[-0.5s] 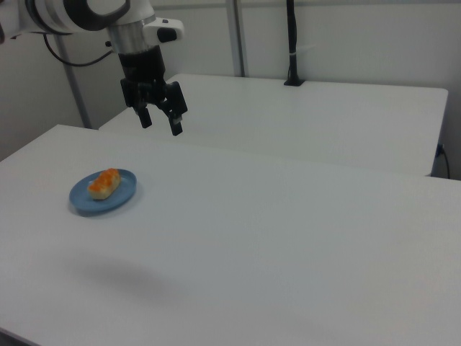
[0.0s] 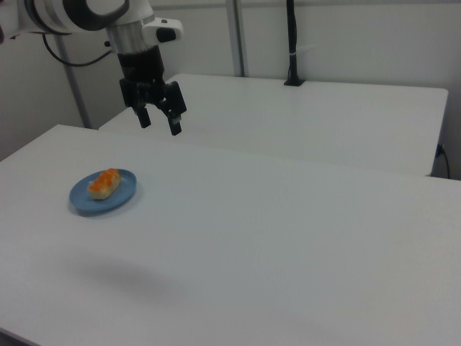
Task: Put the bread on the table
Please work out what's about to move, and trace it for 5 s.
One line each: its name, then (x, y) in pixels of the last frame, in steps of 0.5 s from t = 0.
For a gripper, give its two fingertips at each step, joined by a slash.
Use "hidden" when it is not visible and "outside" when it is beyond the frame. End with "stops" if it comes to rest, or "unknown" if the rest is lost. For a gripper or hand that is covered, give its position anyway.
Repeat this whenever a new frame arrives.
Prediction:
orange-topped bread roll: (104, 184) (104, 184) (104, 184) (104, 184) (104, 184) (104, 184) (104, 184) (106, 178) (109, 167) (139, 175) (185, 195)
gripper: (177, 132)/(149, 126) (177, 132)/(149, 126) (177, 132)/(149, 126) (162, 135)/(134, 130) (134, 143)/(106, 139) (116, 168)/(93, 163) (112, 184)/(90, 178) (116, 191)/(100, 187) (111, 176)/(102, 174) (140, 173)/(131, 171) (193, 200)/(183, 198)

